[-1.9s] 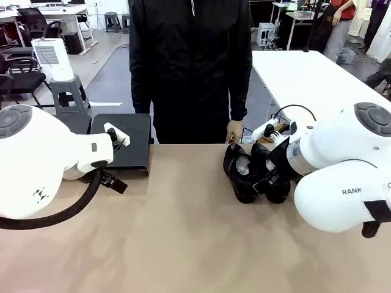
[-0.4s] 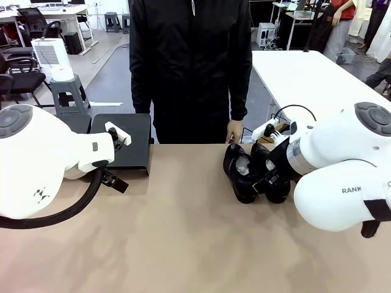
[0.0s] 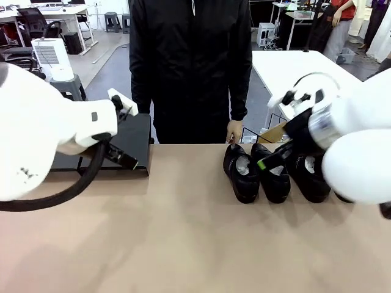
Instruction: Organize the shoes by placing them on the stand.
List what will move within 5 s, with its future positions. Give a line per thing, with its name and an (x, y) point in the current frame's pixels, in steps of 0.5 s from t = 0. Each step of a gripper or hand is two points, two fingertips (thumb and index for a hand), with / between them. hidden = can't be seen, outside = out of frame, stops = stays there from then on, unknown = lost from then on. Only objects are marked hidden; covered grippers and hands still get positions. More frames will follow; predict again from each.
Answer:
black leather shoe: (309, 173) (309, 173) (309, 173) (309, 173) (309, 173) (272, 134) (227, 85) (206, 82) (203, 78) (210, 80) (213, 78)
brown wooden shoe brush: hidden hidden hidden hidden hidden hidden hidden hidden (185, 68) (199, 68) (205, 66)
hand on the left: outside outside outside outside outside outside outside outside (190, 60)/(183, 75) (204, 62)/(197, 75) (210, 60)/(202, 73)
hand on the right: (227, 141)/(233, 143) (227, 141)/(233, 143) (232, 139)/(236, 142) (259, 151)/(276, 151) (285, 164)/(316, 160) (256, 134)/(281, 133) (212, 93)/(227, 98) (215, 71)/(203, 96) (218, 68)/(204, 92) (223, 69)/(212, 93) (226, 69)/(217, 89)
robot's left gripper: (133, 165)/(109, 149) (106, 152)/(80, 138) (117, 158)/(91, 143) stops
robot's right gripper: (283, 151)/(261, 165) (302, 136)/(279, 150) (309, 126)/(284, 139) (303, 126)/(276, 136) (293, 130)/(266, 139) (294, 130)/(266, 138) (319, 145)/(289, 156) (332, 157)/(301, 169) (332, 158)/(301, 169) (330, 151)/(295, 156) (302, 146)/(269, 146)

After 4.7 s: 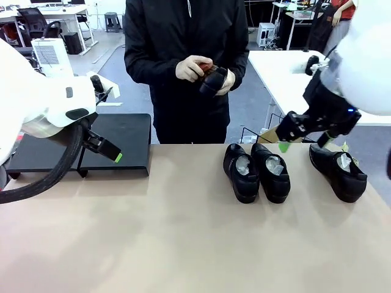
black leather shoe: (241, 173) (241, 173) (241, 173) (241, 173) (241, 173) (241, 173) (241, 173) (241, 173) (241, 174) (235, 175) (224, 177)
black leather shoe: (214, 81) (213, 76) (212, 71) (212, 79) (212, 89) (210, 94) (205, 101) (203, 104) (201, 106) (201, 106) (204, 103)
brown wooden shoe brush: (206, 68) (204, 64) (202, 60) (201, 68) (202, 79) (207, 85) (204, 87) (201, 92) (202, 95) (198, 96) (193, 95)
hand on the left: (211, 62)/(203, 75) (209, 58)/(202, 71) (207, 53)/(200, 68) (203, 61)/(204, 71) (201, 72)/(210, 77) (206, 77)/(215, 84) (203, 79)/(210, 86) (201, 86)/(207, 95) (202, 88)/(209, 99) (199, 89)/(205, 98) (192, 88)/(199, 96)
hand on the right: (226, 70)/(216, 94) (225, 68)/(217, 86) (225, 66)/(219, 78) (220, 69)/(218, 84) (215, 72)/(217, 93) (212, 74)/(216, 98) (210, 79)/(219, 101) (207, 84)/(217, 103) stops
robot's right gripper: (319, 146)/(283, 148) (308, 144)/(273, 145) (296, 152)/(265, 151) (276, 150)/(249, 149) (266, 151)/(250, 151) (263, 162)/(247, 161) (261, 167)/(245, 166) (257, 171)/(243, 170) (254, 172)/(253, 172) (246, 170)/(245, 170) (233, 175)/(232, 175)

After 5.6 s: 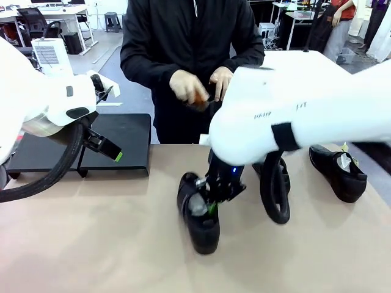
black leather shoe: (199, 212) (196, 223) (195, 230) stops
black leather shoe: (209, 104) (213, 98) (215, 89) (218, 77) (226, 75) (231, 77) (237, 78) (240, 81) (239, 82) (236, 77) (236, 75)
brown wooden shoe brush: (199, 100) (199, 91) (200, 80) (202, 70) (210, 72) (214, 68) (218, 64) (219, 63) (218, 64) (219, 60) (219, 59)
hand on the left: (200, 90)/(206, 100) (201, 81)/(206, 90) (202, 71)/(206, 78) (207, 62)/(208, 69) (215, 65)/(213, 72) (219, 61)/(214, 70) (223, 56)/(215, 68) (225, 56)/(215, 68) (225, 57)/(214, 69) (226, 52)/(216, 64) (227, 51)/(217, 63)
hand on the right: (211, 81)/(217, 100) (216, 82)/(218, 98) (221, 79)/(221, 94) (227, 70)/(226, 89) (236, 68)/(230, 88) (236, 65)/(227, 87) (235, 61)/(224, 86) (237, 60)/(223, 88) (237, 61)/(218, 87) (233, 63)/(211, 82) (232, 64)/(214, 84)
robot's left gripper: (117, 156)/(91, 141) (117, 156)/(91, 141) (117, 156)/(91, 141) (117, 156)/(91, 141) (117, 156)/(91, 141) (139, 161)/(114, 144) (201, 193)/(172, 176) (207, 199)/(174, 187) (220, 211)/(183, 215) (224, 215)/(187, 222) (230, 214)/(198, 224)
robot's right gripper: (214, 209)/(213, 209) (208, 230)/(206, 230) (214, 226)/(197, 224) (226, 220)/(194, 215) (225, 223)/(192, 218) (245, 223)/(211, 219) (330, 197)/(292, 183) (329, 201)/(290, 188) stops

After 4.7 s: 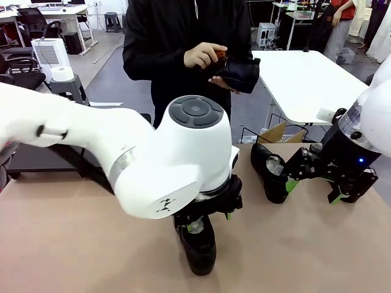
black leather shoe: (195, 230) (195, 230) (195, 230) (195, 230) (190, 224) (153, 192) (116, 171) (112, 165) (18, 128) (18, 122) (20, 124)
black leather shoe: (235, 74) (236, 76) (238, 77) (239, 78) (237, 81) (232, 85) (240, 82) (248, 85) (250, 79) (243, 74) (247, 68)
brown wooden shoe brush: (219, 57) (219, 61) (219, 64) (219, 68) (223, 70) (229, 66) (226, 71) (214, 76) (219, 69) (229, 70) (219, 71)
hand on the left: (227, 49)/(217, 61) (227, 53)/(217, 64) (228, 57)/(217, 68) (229, 61)/(217, 71) (231, 63)/(220, 74) (244, 57)/(233, 68) (233, 63)/(222, 77) (223, 70)/(213, 79) (222, 64)/(218, 78) (229, 61)/(232, 69) (220, 62)/(224, 71)
hand on the right: (231, 64)/(210, 80) (233, 65)/(216, 87) (234, 65)/(223, 93) (236, 65)/(230, 100) (235, 68)/(240, 99) (237, 67)/(232, 100) (236, 67)/(233, 100) (240, 72)/(242, 102) (244, 63)/(225, 89) (238, 65)/(219, 93) (242, 76)/(231, 90)
robot's left gripper: (226, 214)/(191, 224) (233, 215)/(202, 226) (229, 226)/(204, 234) (218, 228)/(208, 231) (212, 231)/(211, 231) (179, 201)/(177, 201) (133, 172)/(131, 172) (129, 169)/(127, 168) (36, 132)/(34, 132) (19, 126)/(18, 126) (21, 128)/(20, 128)

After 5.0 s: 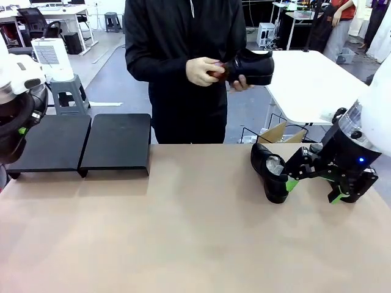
black leather shoe: (20, 124) (23, 124) (27, 124) (29, 126) (30, 130) (32, 132) stops
black leather shoe: (247, 68) (243, 75) (239, 82) (260, 98) (296, 156) (306, 172) stops
brown wooden shoe brush: (219, 71) (200, 79) (181, 87) (175, 93) (189, 97) (191, 99) (186, 99) (177, 98) (169, 97) (173, 96) (180, 95)
hand on the left: (220, 62)/(224, 71) (200, 70)/(205, 81) (180, 78)/(185, 91) (175, 85)/(179, 99) (189, 89)/(191, 103) (192, 90)/(192, 105) (186, 90)/(187, 105) (177, 90)/(179, 104) (169, 89)/(171, 103) (172, 89)/(175, 103) (180, 88)/(181, 102)
hand on the right: (242, 76)/(231, 90) (238, 73)/(230, 92) (234, 69)/(229, 94) (254, 82)/(269, 87) (297, 139)/(312, 139) (307, 151)/(320, 150) (289, 148)/(300, 148) (259, 142)/(267, 144) (229, 136)/(234, 139) (230, 133)/(234, 136) (274, 140)/(286, 141)
robot's left gripper: (21, 128)/(20, 128) (25, 128)/(24, 128) (30, 128)/(29, 127) (33, 129)/(32, 129) (35, 132)/(34, 132) (38, 134)/(35, 134) (42, 127)/(23, 125) (41, 121)/(8, 120) (44, 122)/(11, 121) (51, 122)/(19, 122) (58, 136)/(23, 140)
robot's right gripper: (329, 200)/(290, 187) (329, 200)/(290, 187) (329, 200)/(290, 187) (329, 200)/(290, 187) (329, 200)/(290, 187) (329, 200)/(290, 187) (329, 200)/(290, 187) (329, 200)/(290, 187) (329, 200)/(290, 187) (348, 202)/(305, 190) (373, 208)/(322, 197)

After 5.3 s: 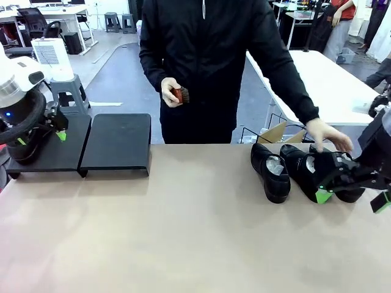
black leather shoe: (339, 173) (338, 170) (286, 106) (216, 76) (204, 74) (199, 73) (200, 76) (201, 73) (203, 70) (204, 68) (201, 65)
brown wooden shoe brush: (180, 96) (178, 96) (182, 96) (171, 94) (159, 90) (168, 77) (194, 61) (194, 64) (193, 64) (192, 61) (192, 49)
hand on the left: (180, 87)/(178, 101) (178, 88)/(175, 103) (182, 88)/(182, 102) (170, 86)/(172, 100) (158, 82)/(159, 96) (167, 69)/(167, 82) (199, 55)/(192, 68) (199, 55)/(190, 68) (196, 55)/(188, 68) (194, 52)/(187, 65) (194, 41)/(188, 56)
hand on the right: (320, 151)/(343, 151) (324, 153)/(342, 157) (280, 92)/(285, 104) (221, 62)/(209, 91) (206, 59)/(200, 90) (204, 59)/(198, 89) (213, 65)/(204, 91) (219, 64)/(210, 83) (221, 64)/(211, 80) (221, 64)/(211, 77) (214, 63)/(210, 70)
robot's right gripper: (371, 209)/(321, 198) (354, 199)/(308, 190) (349, 193)/(304, 185) (321, 170)/(284, 162) (284, 163)/(254, 161) (281, 164)/(252, 162) (277, 167)/(249, 169) (275, 170)/(249, 171) (269, 172)/(252, 173) (263, 172)/(260, 173) (264, 173)/(262, 173)

